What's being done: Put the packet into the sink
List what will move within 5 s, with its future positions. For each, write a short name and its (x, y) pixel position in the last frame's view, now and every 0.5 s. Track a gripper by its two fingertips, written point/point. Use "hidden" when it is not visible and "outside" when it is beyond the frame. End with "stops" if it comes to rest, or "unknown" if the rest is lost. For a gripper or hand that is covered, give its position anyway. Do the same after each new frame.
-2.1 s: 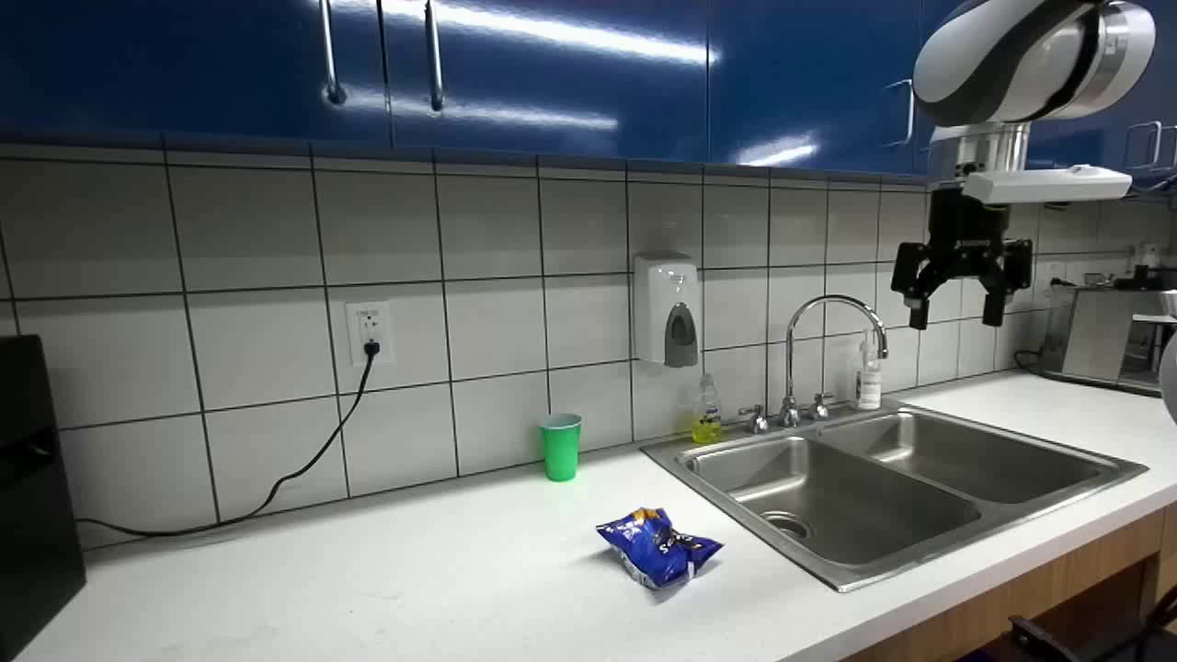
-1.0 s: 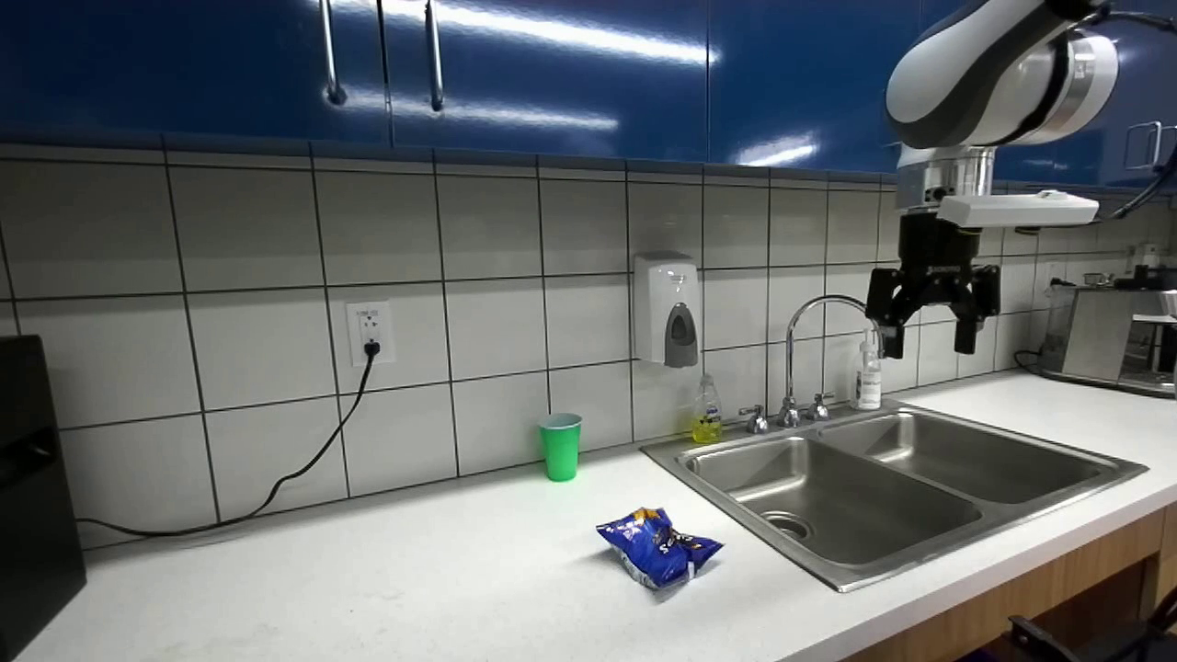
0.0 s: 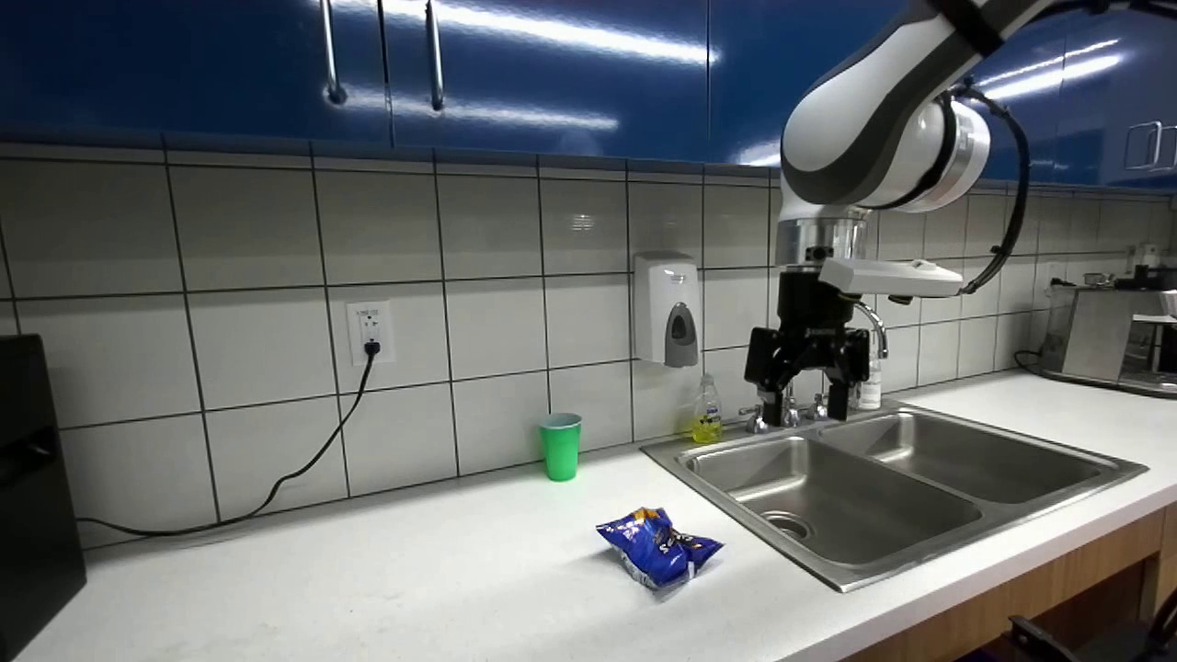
blue chip packet: (657, 546) (657, 546) (657, 546) (657, 546) (657, 546) (659, 546) (665, 544) (671, 543) (676, 542) (679, 540) (679, 531)
gripper: (832, 418)/(775, 425) (793, 468)/(739, 480) (770, 507)/(719, 525) (739, 520)/(688, 540) (704, 527)/(654, 545) (681, 535)/(632, 552) (672, 529)/(625, 546) (700, 521)/(656, 545) (703, 528)/(661, 552) (691, 535)/(674, 544) (683, 526)/(680, 528)

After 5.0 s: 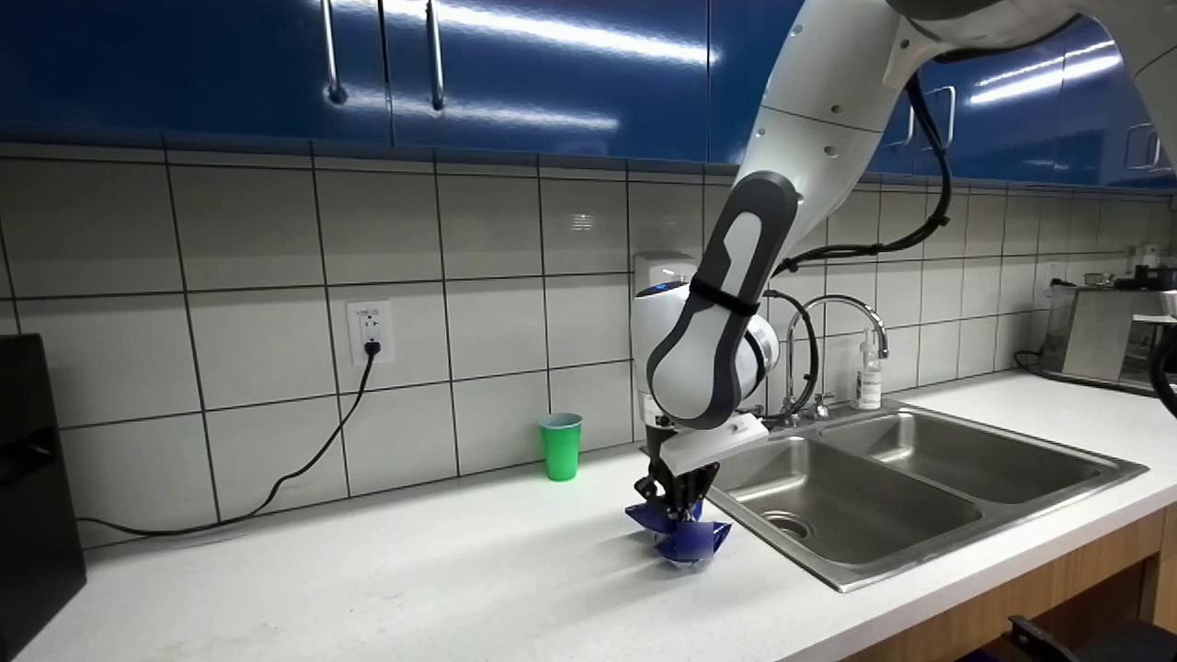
blue chip packet: (679, 531) (697, 505) (715, 479) (736, 452) (789, 425) (829, 442) (850, 472) (868, 505) (885, 539) stops
gripper: (683, 526)/(680, 528) (685, 516)/(682, 518) (696, 479)/(693, 481) (738, 452)/(735, 453) (791, 424)/(788, 424) (830, 435)/(827, 435) (853, 478)/(850, 478) (875, 519)/(872, 519) (884, 538)/(880, 538) (894, 537)/(866, 536) (895, 510)/(841, 508)

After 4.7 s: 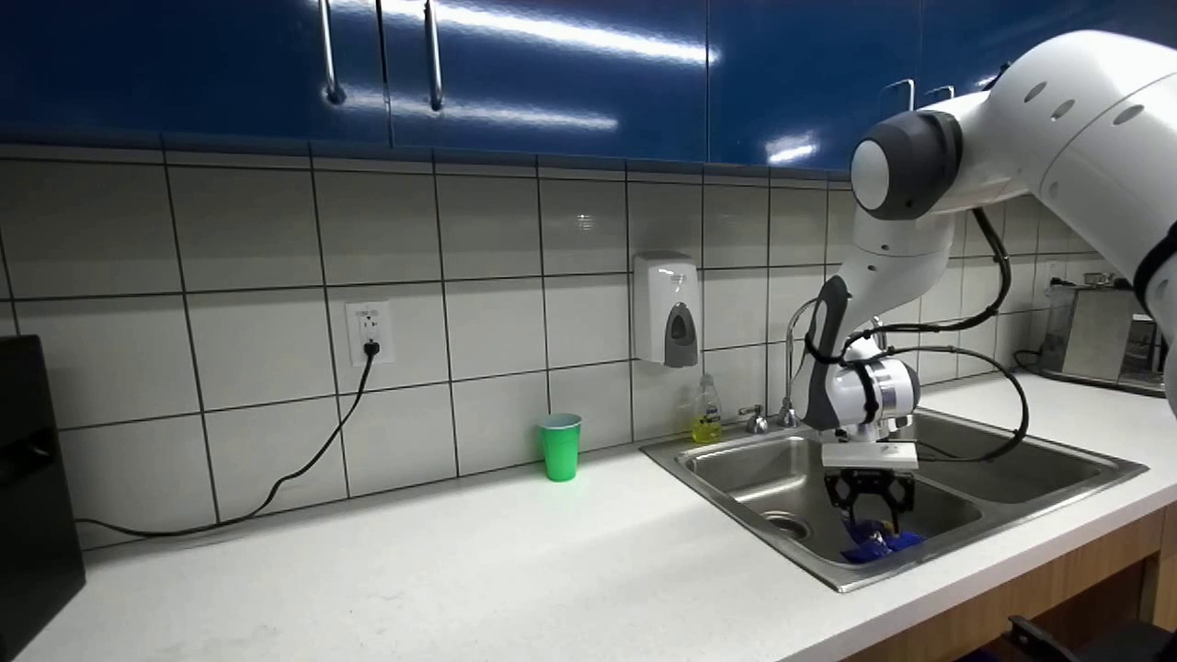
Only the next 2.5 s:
gripper: (896, 531)/(858, 529) (890, 500)/(837, 498) (877, 481)/(826, 482) (904, 481)/(851, 485) (941, 484)/(888, 495) (958, 472)/(905, 485)

